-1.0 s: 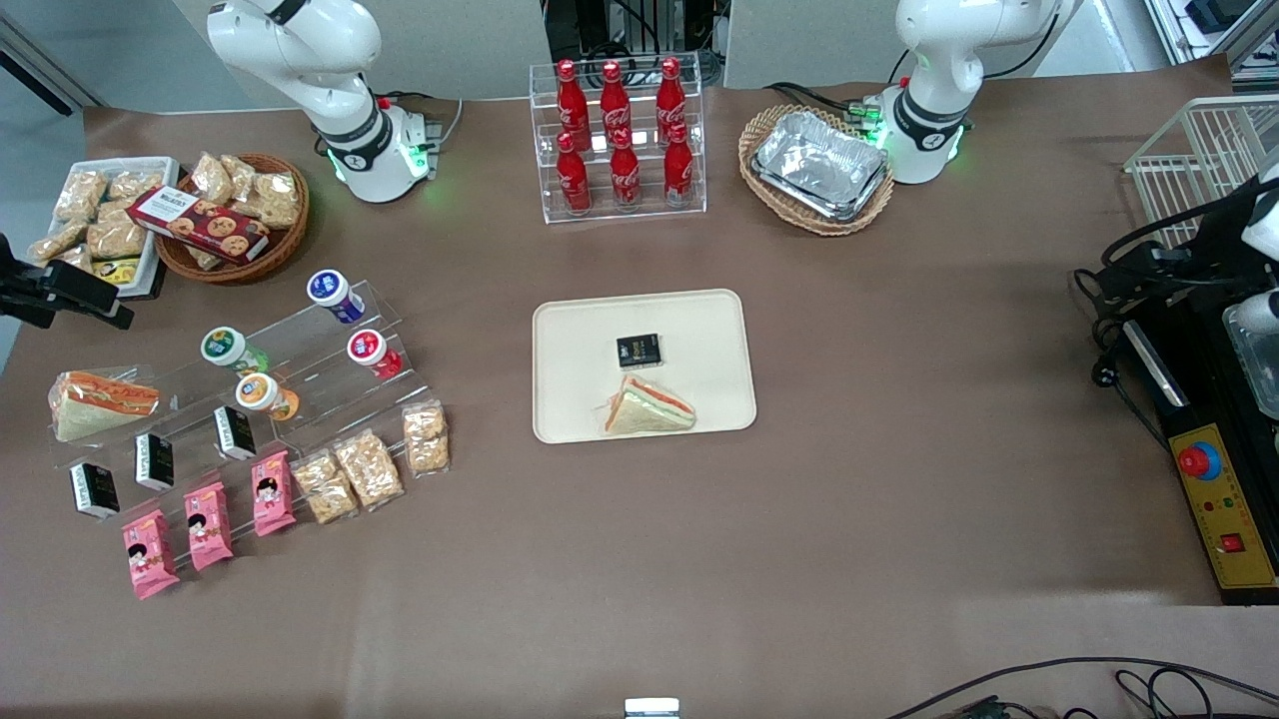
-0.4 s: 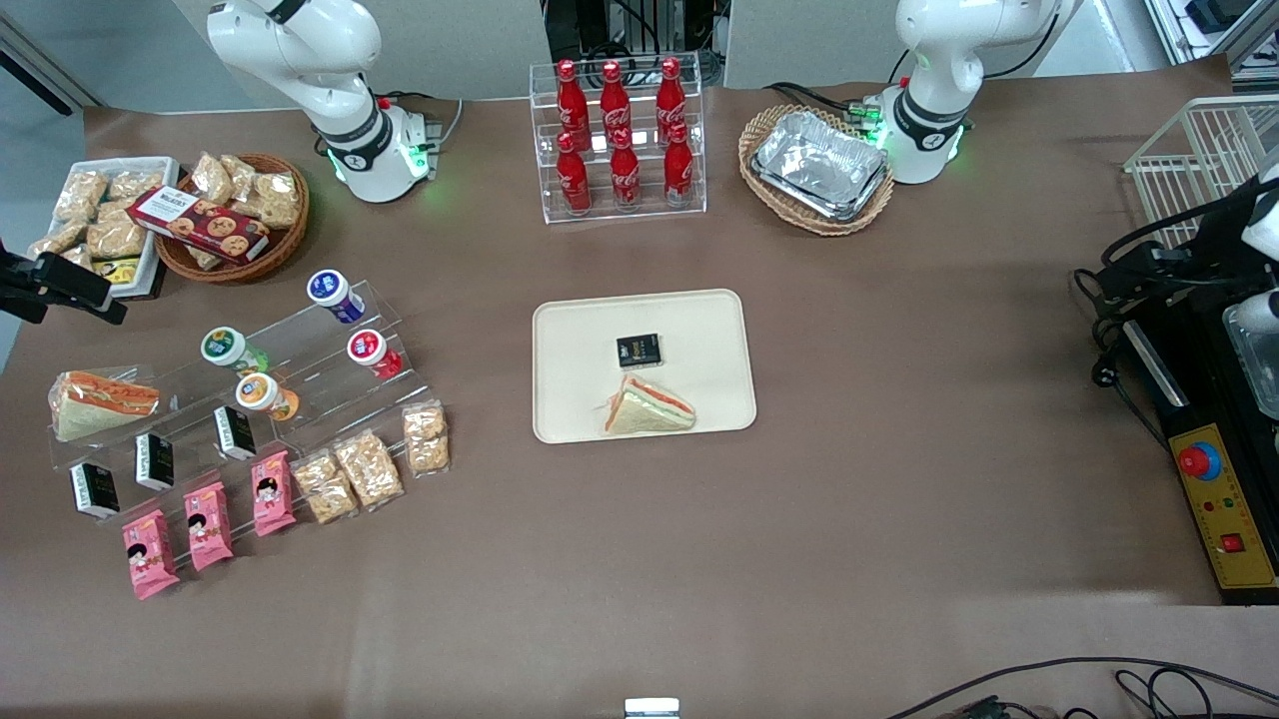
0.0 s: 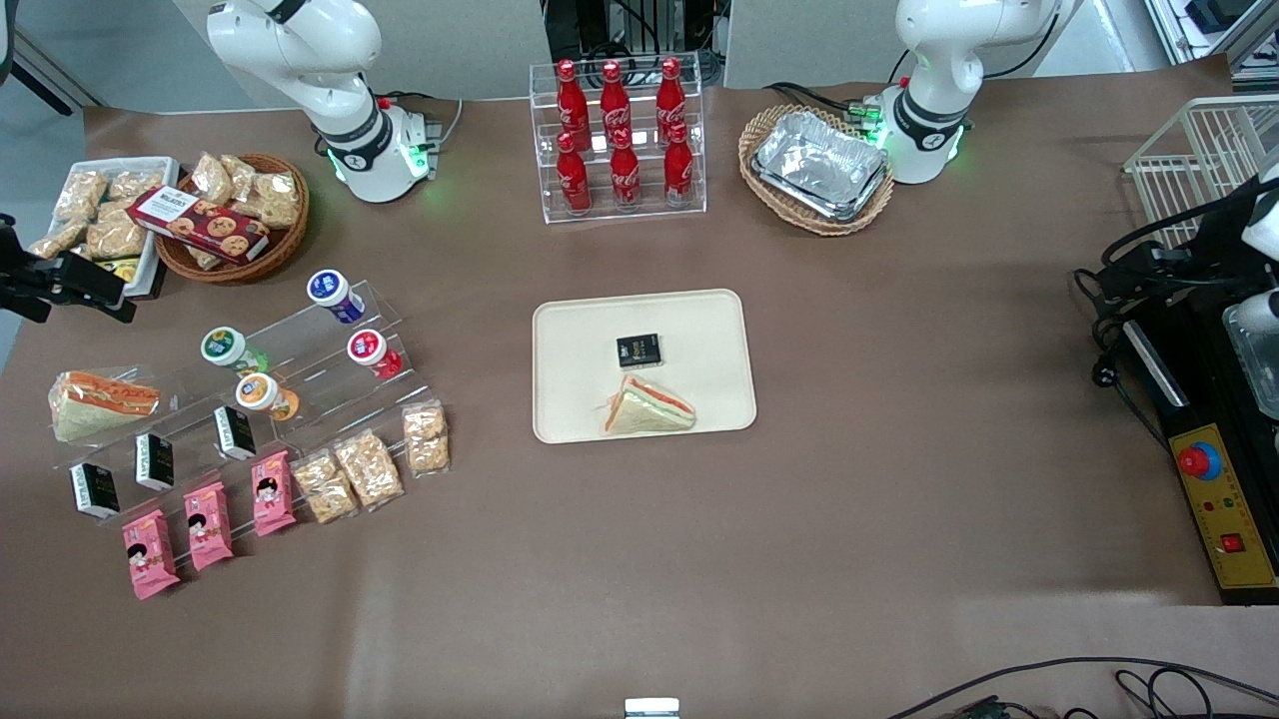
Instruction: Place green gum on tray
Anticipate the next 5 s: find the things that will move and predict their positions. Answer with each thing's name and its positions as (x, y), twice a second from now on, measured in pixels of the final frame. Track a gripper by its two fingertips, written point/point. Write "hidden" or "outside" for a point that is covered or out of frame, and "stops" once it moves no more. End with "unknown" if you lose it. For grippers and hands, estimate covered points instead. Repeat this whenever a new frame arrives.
green gum bottle: (234, 352) (234, 352) (234, 352) (234, 352) (234, 352) (234, 352) (234, 352) (234, 352) (212, 329) (161, 275) (223, 249)
gripper: (55, 315)/(131, 315) (65, 288)/(142, 285) (91, 231)/(163, 228) (116, 235)/(185, 231) (155, 295)/(217, 293) (194, 330)/(251, 328) (207, 340)/(261, 339) (220, 343)/(255, 342) (216, 344)/(249, 342) (150, 284)/(187, 280) (175, 218)/(218, 214)

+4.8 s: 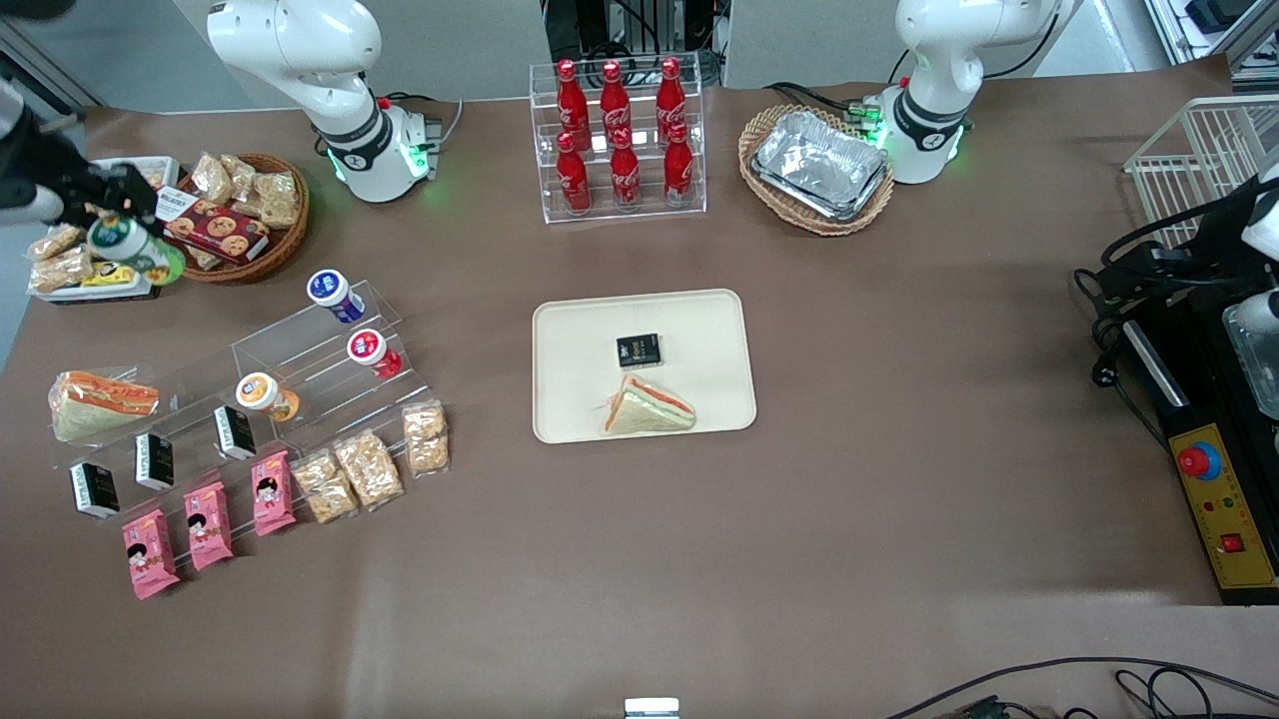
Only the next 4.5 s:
green gum bottle: (134, 248) (317, 251) (471, 270) (540, 306) (557, 317) (564, 322) stops
gripper: (120, 237)/(162, 231) (297, 208)/(338, 207) (476, 258)/(512, 260) (527, 292)/(558, 293) (536, 313)/(566, 314) (549, 317)/(579, 317) (550, 316)/(591, 313) (515, 325)/(567, 323) (407, 294)/(475, 293) (233, 331)/(308, 324)

